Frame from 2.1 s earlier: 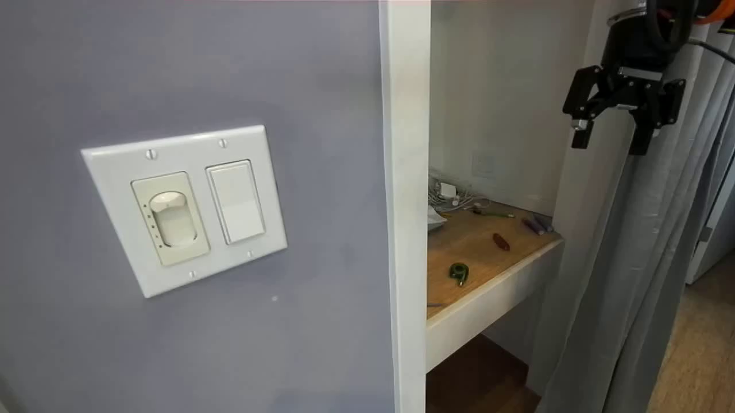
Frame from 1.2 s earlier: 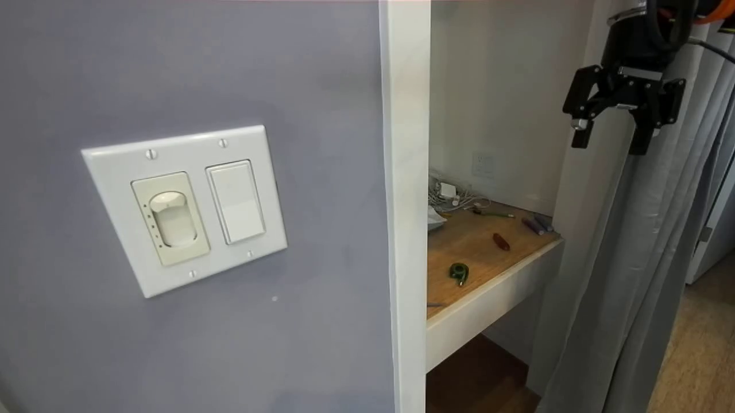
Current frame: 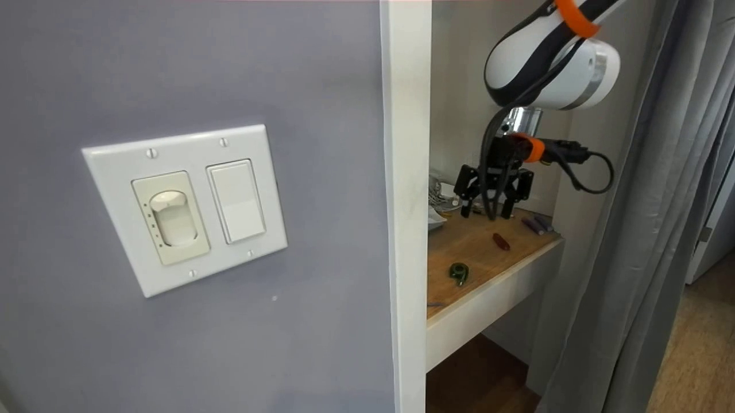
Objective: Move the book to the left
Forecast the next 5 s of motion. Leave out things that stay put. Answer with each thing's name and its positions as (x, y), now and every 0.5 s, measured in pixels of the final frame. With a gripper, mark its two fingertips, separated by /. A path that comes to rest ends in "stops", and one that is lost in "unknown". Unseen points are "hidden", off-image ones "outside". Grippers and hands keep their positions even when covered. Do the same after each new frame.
thin gray bookmark ribbon: (434, 305) (434, 305) (434, 305) (434, 305) (434, 305) (434, 305) (434, 304) (433, 298) (430, 292) stops
gripper: (504, 216)/(467, 215) (471, 232)/(436, 230) (468, 232)/(434, 229) (460, 239)/(434, 237) (437, 252)/(428, 251) (426, 258)/(426, 258) (415, 259)/(415, 258) (406, 260)/(405, 260) (391, 265)/(391, 265) (393, 265)/(393, 265) (410, 278)/(410, 278)

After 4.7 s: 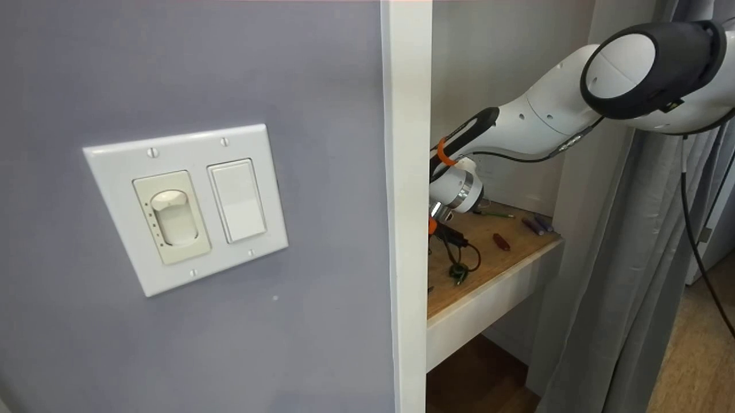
gripper: (398, 266)/(398, 266) (416, 283)/(416, 283) (416, 287)/(416, 287) (407, 284)/(406, 284) (391, 279)/(391, 278) (372, 273)/(371, 273) (368, 272)/(368, 272) (371, 273)/(371, 273) (380, 280)/(380, 280) stops

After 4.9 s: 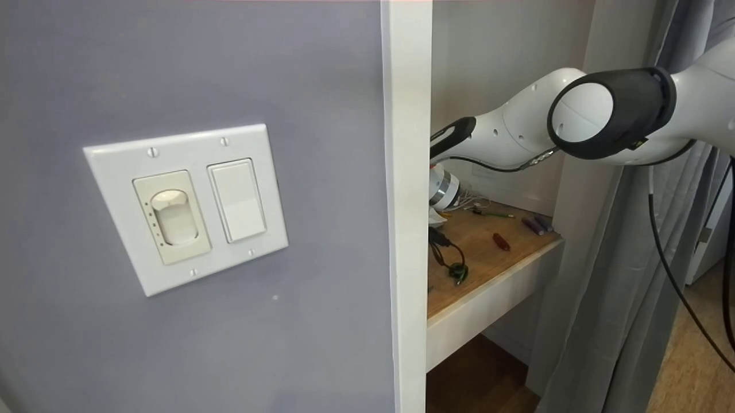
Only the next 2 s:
gripper: (381, 283)/(381, 283) (385, 263)/(385, 263) (389, 246)/(387, 246) (405, 221)/(393, 224) (430, 201)/(416, 212)

